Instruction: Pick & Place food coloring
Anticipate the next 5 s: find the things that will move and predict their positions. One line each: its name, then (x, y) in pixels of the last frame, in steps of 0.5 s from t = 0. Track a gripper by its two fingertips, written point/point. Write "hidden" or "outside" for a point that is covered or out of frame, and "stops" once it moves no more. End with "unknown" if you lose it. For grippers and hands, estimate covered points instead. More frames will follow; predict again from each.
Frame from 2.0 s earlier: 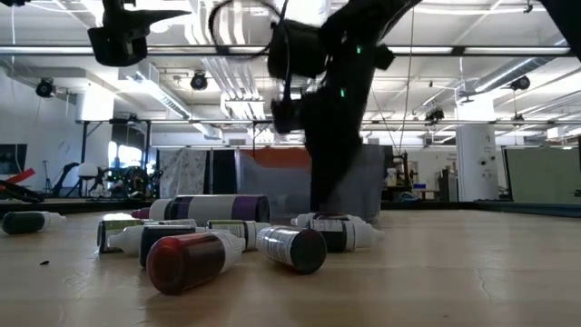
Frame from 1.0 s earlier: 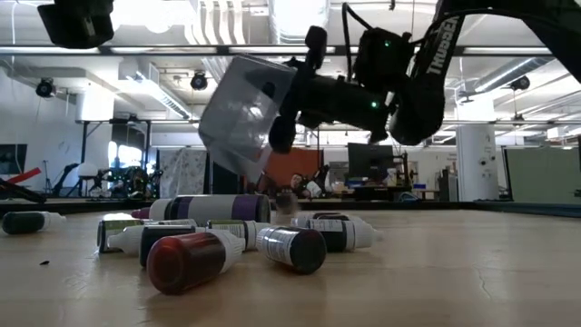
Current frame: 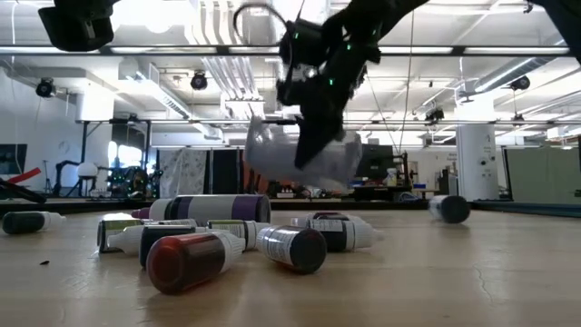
clear plastic container: (303, 155) (316, 192) stops
black food coloring bottle: (449, 209) (459, 209) (453, 209) (450, 209) (455, 209) (443, 199) (401, 141) (364, 125) (355, 154) (350, 173) (346, 179)
robot's left gripper: outside outside outside outside outside outside outside outside outside stops
robot's right gripper: (300, 172)/(300, 172) (321, 177)/(325, 177) (385, 154)/(410, 156) (426, 203)/(455, 204) (429, 217)/(457, 220) (432, 216)/(445, 217) (384, 127)/(394, 128) (341, 99)/(351, 101) (340, 134)/(351, 136) (338, 148)/(349, 150) (338, 153)/(349, 155)

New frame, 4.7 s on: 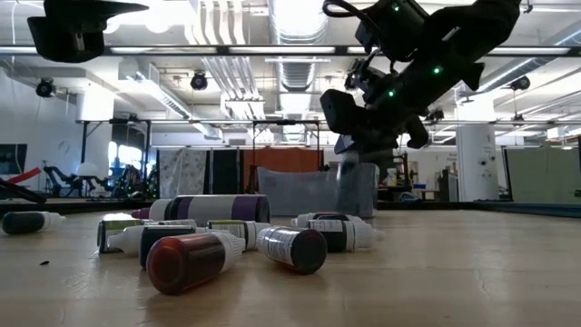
robot's left gripper: outside (144, 1)/outside (144, 0)/outside (163, 15)/outside (147, 31)/outside (61, 53)/outside (87, 18)/outside (102, 10)/outside (107, 19)/outside outside outside
robot's right gripper: (337, 152)/(349, 154) (335, 146)/(347, 149) (343, 124)/(361, 127) (345, 94)/(362, 101) (337, 80)/(352, 93) (340, 59)/(351, 78) (341, 53)/(353, 75) (342, 58)/(354, 78) (343, 63)/(356, 82) (348, 75)/(361, 92) (347, 78)/(360, 94)

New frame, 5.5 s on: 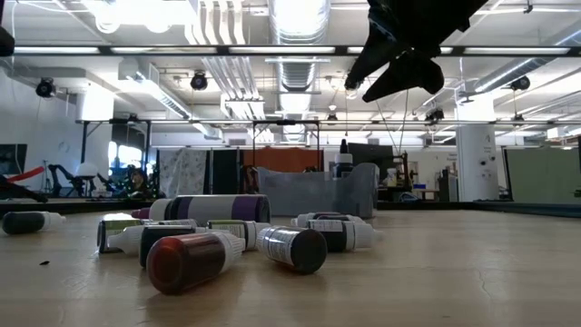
red food coloring bottle: hidden hidden hidden hidden (1, 123) (155, 109) (274, 121) (324, 151) (314, 173) (285, 179) (265, 180)
robot's left gripper: outside outside outside outside outside (178, 74)/(177, 71) (281, 99)/(281, 98) (329, 130)/(331, 130) (320, 141)/(321, 140) (277, 159)/(277, 160) (258, 154)/(259, 154)
robot's right gripper: (349, 85)/(363, 100) (351, 89)/(365, 103) (354, 94)/(367, 108) (357, 101)/(371, 114) (352, 79)/(367, 93) (374, 53)/(388, 69) (379, 57)/(393, 72) (412, 52)/(423, 67) (422, 61)/(434, 77) stops

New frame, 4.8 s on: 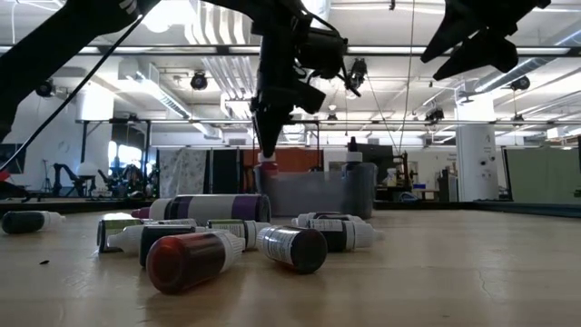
clear plastic container: (315, 192) (302, 192) stops
robot's left gripper: (263, 155)/(264, 155) (259, 153)/(260, 153) (262, 158)/(263, 159) (266, 159)/(268, 160) (264, 149)/(266, 151) (266, 78)/(265, 70) (255, 24)/(256, 8) (259, 37)/(260, 22) (262, 44)/(264, 29) stops

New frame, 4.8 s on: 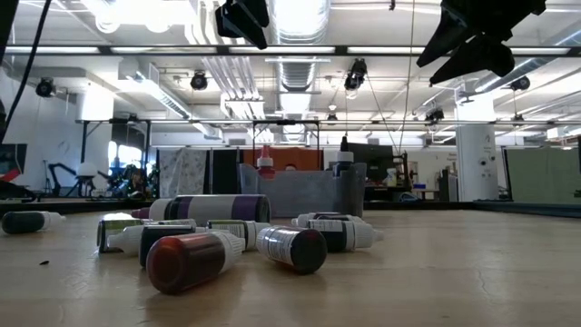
robot's left gripper: (262, 44)/(264, 29) (262, 44)/(264, 29) (239, 22)/(239, 6) outside outside outside outside outside outside outside outside

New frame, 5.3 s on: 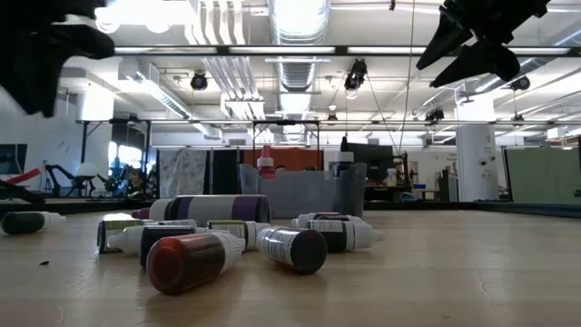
blue food coloring bottle: hidden hidden hidden hidden hidden hidden (156, 111) (165, 153) (166, 179) stops
robot's left gripper: (42, 116)/(39, 116) (5, 160)/outside outside outside outside (127, 116)/(126, 117) (171, 86)/(175, 81) (173, 132)/(178, 129) (174, 156)/(183, 152) (178, 133)/(186, 130) (157, 107)/(159, 98)
robot's right gripper: (418, 69)/(432, 84) (419, 73)/(433, 88) (423, 86)/(438, 99) (426, 92)/(441, 106) (425, 92)/(441, 106) (424, 91)/(440, 105) (419, 84)/(434, 99) (412, 70)/(427, 87) (410, 64)/(425, 82) stops

